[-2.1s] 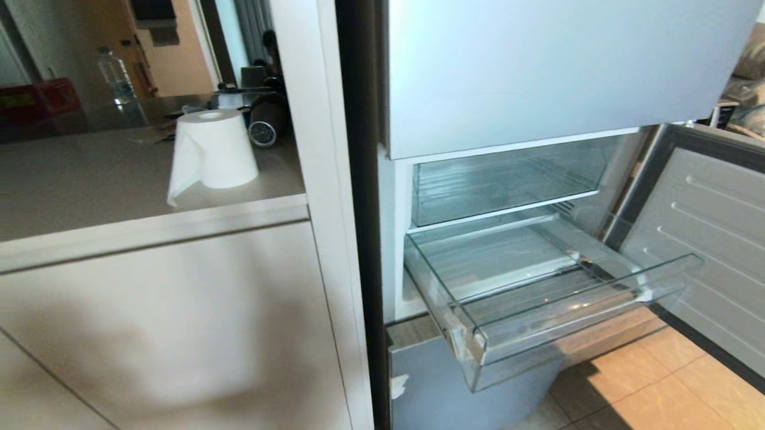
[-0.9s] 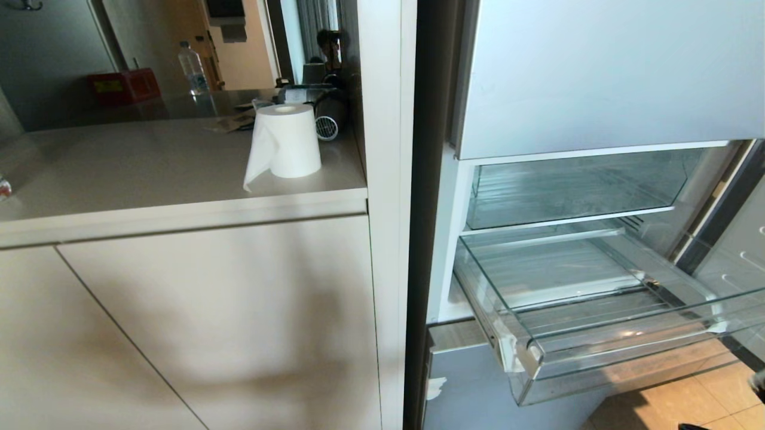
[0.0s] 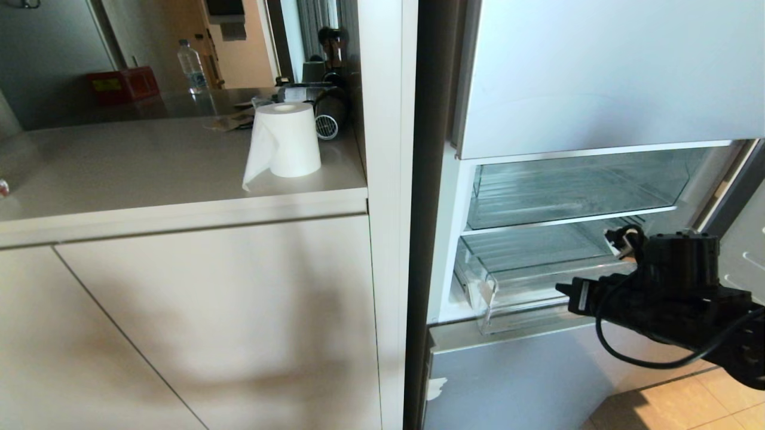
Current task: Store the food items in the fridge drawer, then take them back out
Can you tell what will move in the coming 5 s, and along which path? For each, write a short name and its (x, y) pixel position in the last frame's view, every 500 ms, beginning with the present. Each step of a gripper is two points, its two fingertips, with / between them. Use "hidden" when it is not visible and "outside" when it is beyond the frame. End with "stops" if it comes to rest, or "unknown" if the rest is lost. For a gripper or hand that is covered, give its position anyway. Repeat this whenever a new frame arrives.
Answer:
clear plastic fridge drawer: (570, 269) (558, 253) (554, 249) (551, 246) (551, 246) (551, 246) (551, 246) (551, 246) (551, 246) (512, 240) (412, 237)
silver fridge door with white lining: (739, 260) (736, 263) (736, 263) (736, 263) (736, 263) (736, 263) (736, 263) (736, 263) (736, 263) (716, 249) (662, 236)
black robot gripper: (556, 288)/(559, 285) (571, 304)/(575, 300) (546, 291)/(550, 288) (518, 277)/(522, 273) (526, 288)/(530, 284) (603, 333)/(607, 328) (675, 373)/(680, 368) outside outside outside outside

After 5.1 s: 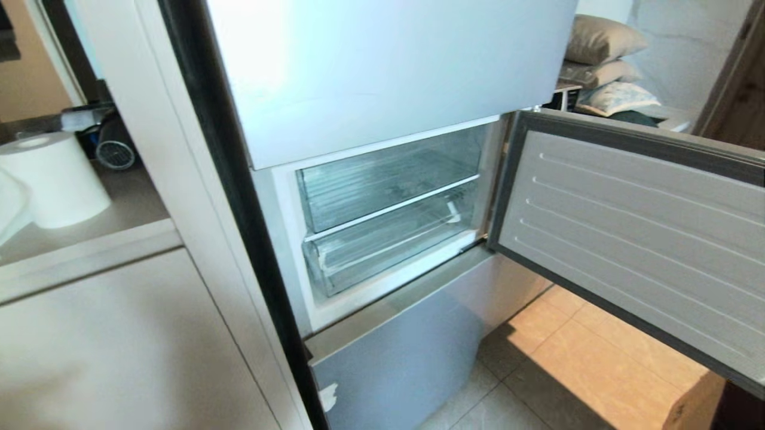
clear plastic fridge drawer: (382, 237) (356, 241) (339, 244) stops
silver fridge door with white lining: (646, 233) (618, 226) (601, 222) (601, 222) (601, 222) (601, 222) (601, 222) (601, 222) (601, 224) (600, 239) (582, 260)

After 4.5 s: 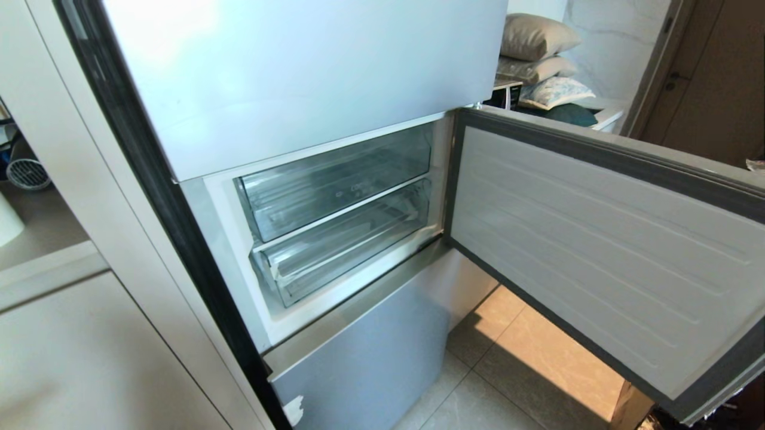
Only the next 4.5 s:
silver fridge door with white lining: (600, 240) (581, 261) (529, 270) (475, 277) (421, 284) (379, 269) (351, 236) stops
black robot gripper: outside outside outside outside (464, 238)/(467, 233) (422, 211)/(426, 207) (396, 209)/(399, 204) (423, 226)/(427, 222) (571, 276)/(576, 270) outside

